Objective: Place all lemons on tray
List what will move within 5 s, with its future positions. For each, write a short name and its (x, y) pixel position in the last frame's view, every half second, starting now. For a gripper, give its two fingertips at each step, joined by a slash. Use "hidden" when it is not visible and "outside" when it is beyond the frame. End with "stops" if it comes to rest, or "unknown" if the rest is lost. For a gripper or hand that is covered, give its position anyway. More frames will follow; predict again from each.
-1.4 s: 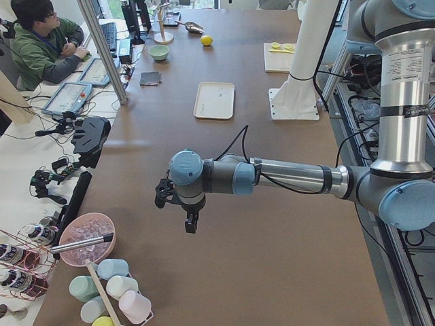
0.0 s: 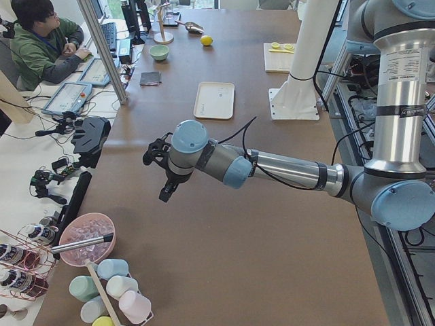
robot's left gripper: (165, 196)/(179, 177) (158, 181)/(175, 163) (162, 161)/(178, 146) (166, 151)/(181, 142) (171, 150)/(186, 143) (175, 154)/(191, 149) (177, 159)/(192, 154) (180, 155)/(191, 151) (192, 134)/(199, 125) (207, 112)/(211, 103) (206, 109)/(211, 95)

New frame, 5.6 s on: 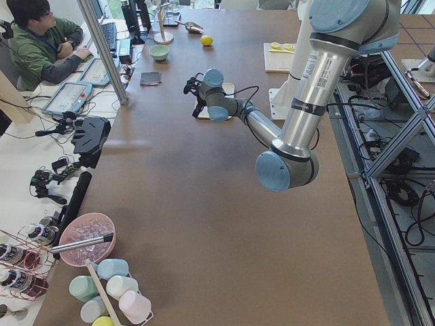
yellow lemon: (207, 41) (207, 41) (207, 41) (206, 41) (204, 41) (203, 42) (204, 51) (209, 67) (213, 81) (211, 88) (210, 88)
robot's left gripper: (195, 116)/(204, 104) (177, 139)/(190, 127) (176, 144)/(189, 131) stops
robot's right gripper: (218, 10)/(217, 5) (210, 24)/(208, 18) (206, 37)/(203, 30) (208, 43)/(206, 36) (209, 46)/(207, 39) (206, 46)/(204, 41) (205, 53)/(205, 48) (206, 71)/(208, 65) (213, 86)/(216, 80) (211, 83)/(214, 74) (204, 61)/(206, 53)

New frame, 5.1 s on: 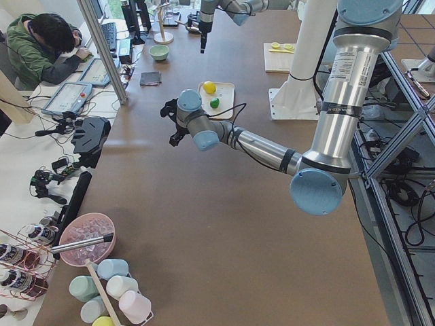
robot's left gripper: (176, 145)/(189, 132) (159, 159)/(176, 146) (157, 194)/(176, 178) (188, 234)/(203, 214) (197, 246)/(208, 222) (198, 247)/(206, 221) (201, 245)/(208, 219) stops
robot's right gripper: (203, 53)/(203, 45) (205, 23)/(202, 16) (222, 8)/(219, 2) (232, 8)/(230, 3) (233, 9)/(231, 4) stops

